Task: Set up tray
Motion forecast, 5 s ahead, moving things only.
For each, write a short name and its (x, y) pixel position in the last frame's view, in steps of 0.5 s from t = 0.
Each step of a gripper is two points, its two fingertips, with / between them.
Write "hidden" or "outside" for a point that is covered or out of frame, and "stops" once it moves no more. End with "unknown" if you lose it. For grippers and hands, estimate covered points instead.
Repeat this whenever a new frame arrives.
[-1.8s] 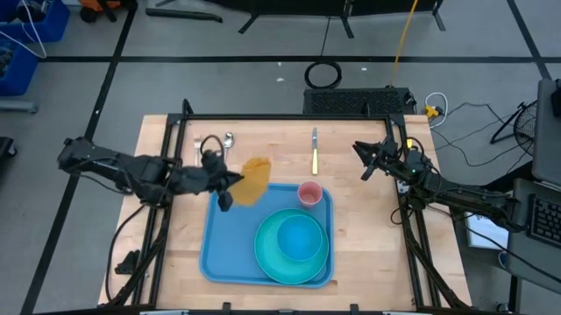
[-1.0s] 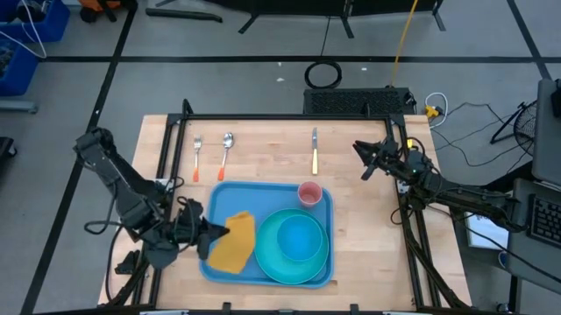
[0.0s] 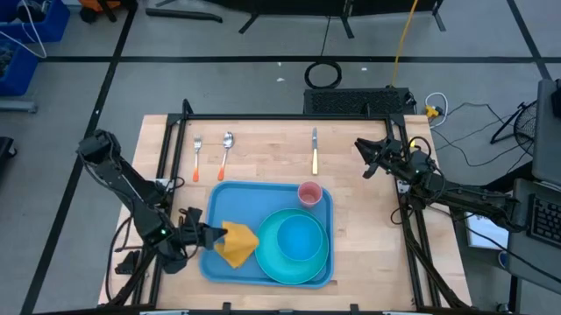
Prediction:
yellow cloth napkin: (235, 243) (234, 239) (232, 235) (231, 232) stops
robot's left gripper: (228, 231)/(228, 231) (222, 216)/(222, 216) (221, 206)/(221, 206) (220, 205)/(224, 208) (222, 201)/(229, 207) (200, 182)/(208, 185) (195, 162)/(204, 164) (190, 155)/(199, 156) (190, 158)/(199, 160) (189, 155)/(198, 156) (191, 161)/(199, 161)

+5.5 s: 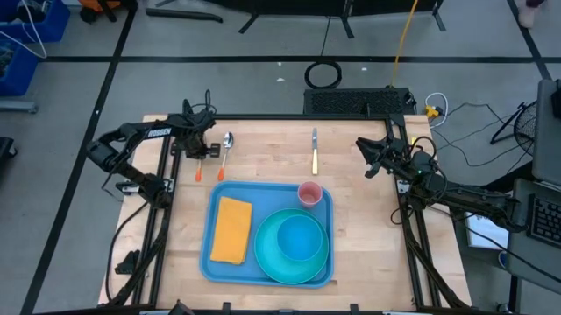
orange-handled fork: (201, 158) (203, 156) (213, 172) (224, 210) (230, 229) (226, 232) (222, 231) (221, 233) stops
robot's left gripper: (198, 160)/(199, 160) (201, 154)/(202, 154) (214, 168)/(214, 168) (228, 212)/(228, 212) (233, 232)/(233, 232) (227, 233)/(228, 233) (221, 229)/(222, 229) (221, 233)/(223, 233) (221, 234)/(228, 235) (219, 236)/(228, 237) (209, 226)/(219, 227)

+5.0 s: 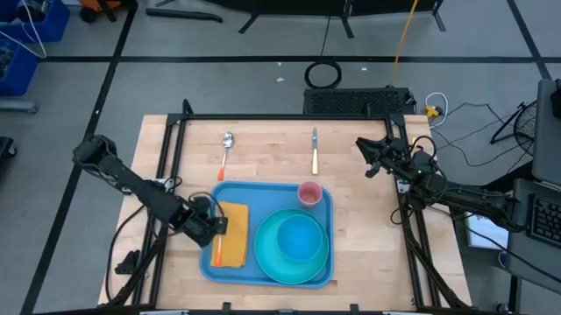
orange-handled spoon: (225, 156) (225, 156) (225, 156) (225, 156) (225, 156) (225, 156) (226, 154) (234, 165) (239, 195) (238, 230) (232, 236)
robot's left gripper: (209, 226)/(219, 227) (200, 179)/(209, 178) (209, 156)/(218, 157) (220, 154)/(229, 156) (221, 156)/(230, 157) (221, 156)/(229, 158) (224, 156)/(224, 156) (238, 158)/(238, 158) (242, 204)/(242, 204) (239, 231)/(240, 231) (233, 238)/(233, 238)

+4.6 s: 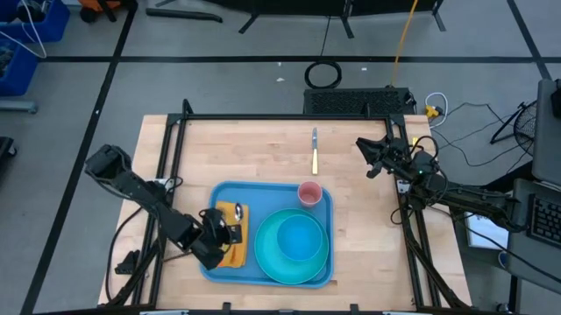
robot's left gripper: (237, 234)/(238, 234) (231, 238)/(232, 238) (227, 234)/(228, 234) (226, 233)/(232, 233) (233, 182)/(238, 185) (213, 133)/(221, 135) (203, 130)/(211, 132) (231, 154)/(234, 162) stops
robot's right gripper: (356, 143)/(357, 141) (356, 143)/(357, 141) (356, 143)/(357, 141) (356, 143)/(357, 141) (349, 146)/(350, 144) (319, 134)/(321, 131) (322, 126)/(324, 124) (313, 134)/(316, 133) (311, 155)/(319, 153) (310, 159)/(321, 157) (309, 164)/(319, 163)

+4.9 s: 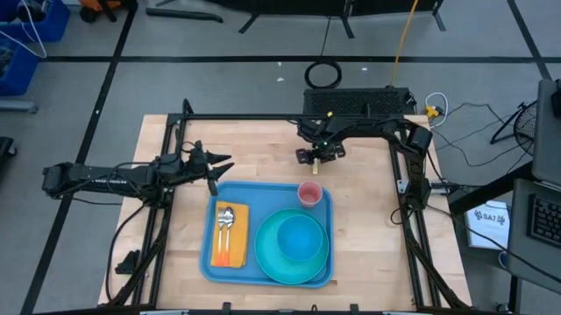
cream-handled knife: (315, 151) (298, 150) (281, 148) (281, 147) (281, 147) (281, 147) (277, 147) (266, 145) (254, 155) (245, 181) (244, 171)
robot's right gripper: (309, 164)/(319, 163) (309, 162)/(311, 162) (284, 143)/(284, 143) (281, 155)/(284, 154) (287, 149)/(292, 145) (284, 161)/(289, 157) (288, 161)/(290, 160) (279, 149)/(281, 147) (274, 170)/(275, 167) (261, 202)/(263, 199) (266, 185)/(268, 182)

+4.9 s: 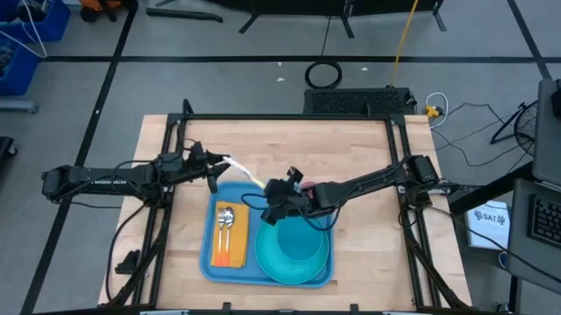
cream-handled knife: (245, 172) (239, 164) (234, 156) (239, 148) (247, 136) (245, 130) stops
robot's left gripper: (230, 156)/(233, 162) (229, 154)/(229, 161) (225, 147)/(226, 154) (217, 133)/(221, 137) (224, 141)/(225, 144) (226, 138)/(232, 143) (224, 125)/(229, 139) (223, 119)/(226, 132) (226, 119)/(228, 131) (226, 131)/(228, 143) (226, 134)/(229, 146)
robot's right gripper: (265, 190)/(267, 187) (258, 172)/(260, 169) (252, 168)/(254, 165) (252, 163)/(254, 161) (256, 166)/(256, 165) (254, 161)/(254, 161) (268, 173)/(268, 173) (308, 160)/(308, 160) stops

